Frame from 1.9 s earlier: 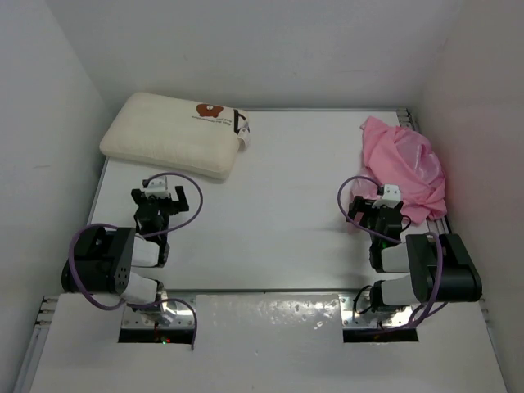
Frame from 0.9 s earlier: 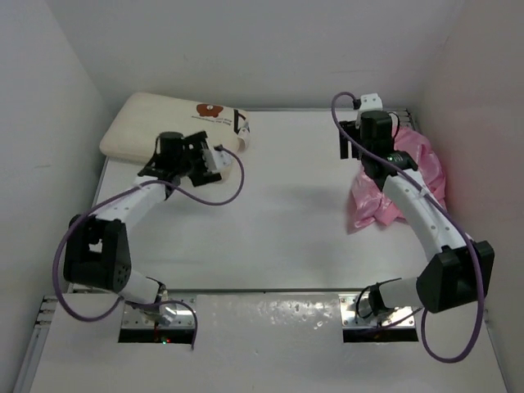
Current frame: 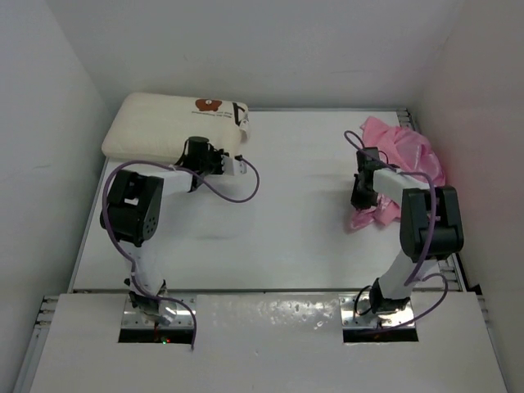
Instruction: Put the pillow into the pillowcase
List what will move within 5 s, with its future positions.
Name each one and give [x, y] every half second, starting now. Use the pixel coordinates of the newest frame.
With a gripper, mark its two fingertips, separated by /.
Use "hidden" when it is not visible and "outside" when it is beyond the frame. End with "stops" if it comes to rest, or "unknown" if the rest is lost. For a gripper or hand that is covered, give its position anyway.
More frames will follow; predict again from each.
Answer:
pink pillowcase: [399, 174] [317, 203] [303, 205] [301, 205] [301, 148] [330, 157] [335, 151] [289, 151] [262, 180] [269, 186] [287, 184]
robot's left gripper: [217, 156]/[217, 157] [216, 163]/[220, 191] [241, 205]/[236, 232] [246, 209]/[241, 237] [237, 167]/[244, 196] [226, 154]/[239, 182] [205, 142]/[226, 166] [193, 136]/[217, 157] [205, 167]/[209, 172] [227, 193]/[234, 220] [236, 218]/[237, 218]
robot's right gripper: [357, 208]/[358, 209] [270, 191]/[291, 178] [307, 196]/[331, 194] [302, 206]/[303, 206] [351, 75]/[352, 74] [351, 50]/[352, 50] [345, 37]/[346, 37] [234, 137]/[253, 114] [307, 154]/[309, 153] [303, 188]/[326, 193] [327, 185]/[328, 185]

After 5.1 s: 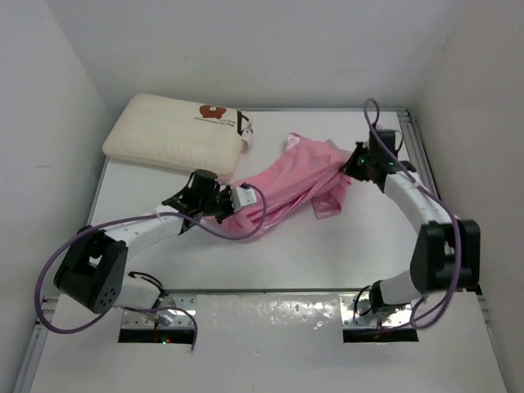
pink pillowcase: [291, 183] [318, 181] [326, 187] [326, 186] [326, 185] [326, 185] [326, 184] [326, 179] [325, 181] [320, 189] [312, 192]
robot's left gripper: [241, 208]/[241, 209] [248, 169]/[258, 199] [236, 170]/[250, 198] [236, 181]/[246, 196] [257, 194]/[260, 221] [280, 193]/[274, 220] [283, 209]/[280, 216] [281, 211]/[277, 218] [283, 151]/[287, 179] [299, 146]/[307, 174] [301, 124]/[302, 125]
robot's right gripper: [340, 170]/[341, 170] [331, 92]/[332, 92] [308, 142]/[332, 148] [296, 165]/[313, 161] [297, 197]/[310, 195] [293, 199]/[306, 196] [300, 205]/[301, 205] [321, 165]/[322, 165] [325, 167]/[325, 167] [314, 173]/[315, 173] [315, 185]/[335, 186]

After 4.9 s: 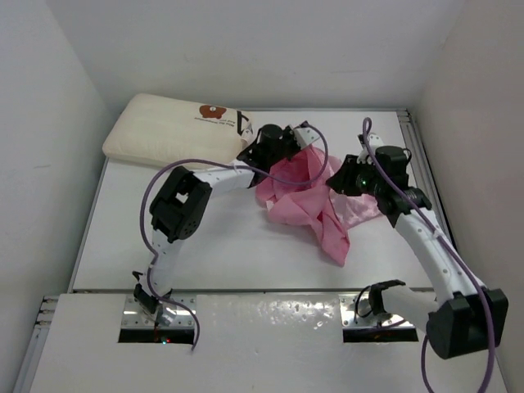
cream pillow with bear print: [177, 136] [177, 136] [177, 136] [177, 136] [177, 136] [177, 136] [177, 136] [178, 135] [176, 133] [164, 147] [180, 181]
pink pillowcase: [314, 194] [305, 185] [304, 158] [321, 108] [307, 165] [305, 161] [303, 160] [303, 160] [302, 158] stops
robot's left gripper: [301, 137]/[302, 137] [291, 128]/[291, 129] [276, 125]/[276, 125] [275, 48]/[276, 48] [263, 123]/[275, 146] [210, 111]/[225, 135] [162, 155]/[174, 179] [177, 143]/[183, 168] [181, 147]/[182, 149] [155, 141]/[156, 144] [189, 185]/[189, 188]
robot's right gripper: [326, 182]/[333, 182] [290, 191]/[313, 185] [296, 188]/[297, 188] [364, 95]/[364, 95] [334, 199]/[334, 199] [310, 184]/[311, 184] [302, 173]/[303, 173] [302, 175]/[303, 175] [308, 166]/[308, 166] [319, 131]/[320, 132] [307, 151]/[308, 151]

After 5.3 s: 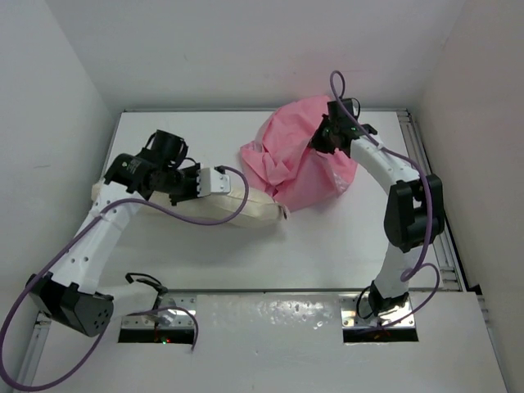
cream pillow with bear print: [190, 203] [201, 176] [208, 184] [212, 203] [212, 205] [212, 205] [212, 203] [208, 198] [201, 197] [201, 203] [201, 202]
pink pillowcase: [300, 156] [301, 151] [306, 151] [311, 154] [312, 157] [312, 157] [313, 158] [311, 156] [303, 151] stops
robot's left gripper: [199, 192]/[199, 195] [201, 160]/[202, 162] [213, 165]/[214, 168] [231, 194]/[236, 224] [217, 136]/[233, 162] [196, 157]/[210, 175] [214, 174]/[215, 175] [207, 164]/[207, 164] [190, 162]/[194, 160] [193, 135]/[195, 136] [224, 209]/[226, 239]
robot's right gripper: [309, 146]/[310, 146] [301, 161]/[301, 161] [288, 167]/[288, 167] [293, 200]/[300, 199] [296, 161]/[305, 159] [256, 154]/[270, 150] [264, 151]/[264, 151] [250, 159]/[251, 159] [226, 177]/[248, 166] [294, 169]/[309, 168] [297, 211]/[318, 211]

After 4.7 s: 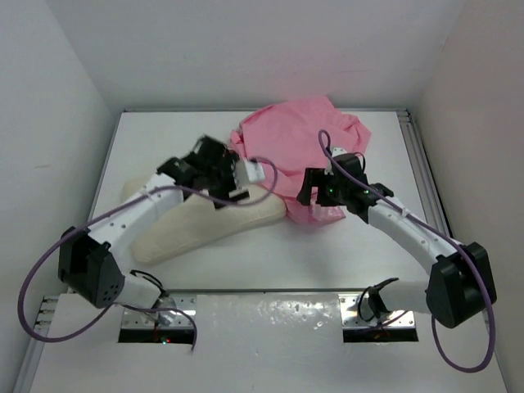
cream pillow with bear print: [201, 203] [200, 202] [200, 200] [208, 186] [216, 191] [218, 190] [217, 194] [228, 199] [255, 211] [270, 222] [267, 225]
pink pillowcase: [300, 152] [299, 152] [298, 150] [298, 148] [300, 146] [305, 151] [305, 151] [297, 139] [276, 134] [261, 137] [260, 139]
robot's left gripper: [226, 177]/[231, 200] [224, 210]/[227, 239] [226, 209]/[226, 211] [235, 175]/[236, 176] [244, 184]/[245, 185] [254, 181]/[262, 197] [220, 135]/[237, 149] [184, 161]/[197, 166] [224, 204]/[232, 215] [213, 154]/[228, 172] [194, 166]/[204, 175]
robot's right gripper: [298, 198]/[321, 198] [293, 212]/[309, 212] [297, 211]/[298, 211] [302, 189]/[303, 189] [292, 193]/[292, 193] [275, 204]/[299, 195] [286, 181]/[308, 194] [280, 177]/[291, 186] [265, 145]/[276, 149] [267, 150]/[290, 154] [281, 168]/[308, 163]

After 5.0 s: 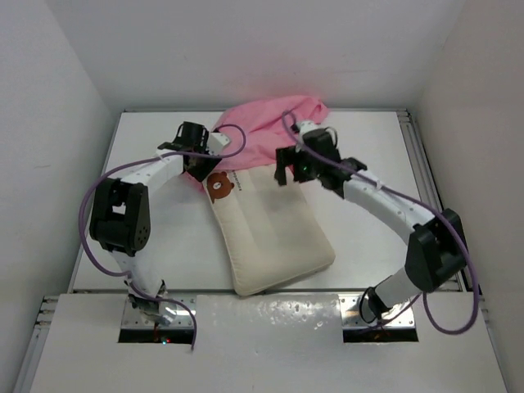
cream pillow with bear print: [267, 225] [267, 225] [268, 226] [268, 227] [268, 216] [266, 213] [267, 215] [264, 215] [257, 214] [257, 207] [260, 201]
pink pillowcase: [260, 139] [260, 139] [264, 138] [264, 138] [261, 137] [253, 140] [244, 150] stops
robot's left gripper: [195, 166]/[204, 175] [198, 174]/[199, 175] [200, 179]/[201, 179] [200, 182]/[200, 182] [205, 180]/[206, 180] [230, 176]/[231, 176] [209, 195]/[214, 205] [265, 154]/[274, 173] [265, 159]/[267, 162] [269, 160]/[269, 161] [285, 167]/[285, 168]
robot's right gripper: [277, 175]/[304, 168] [231, 219]/[254, 201] [224, 225]/[246, 205] [216, 231]/[237, 211] [241, 186]/[242, 186] [233, 166]/[234, 166] [244, 190]/[264, 182] [301, 172]/[324, 176] [283, 199]/[301, 203] [281, 197]/[281, 197] [288, 159]/[289, 159]

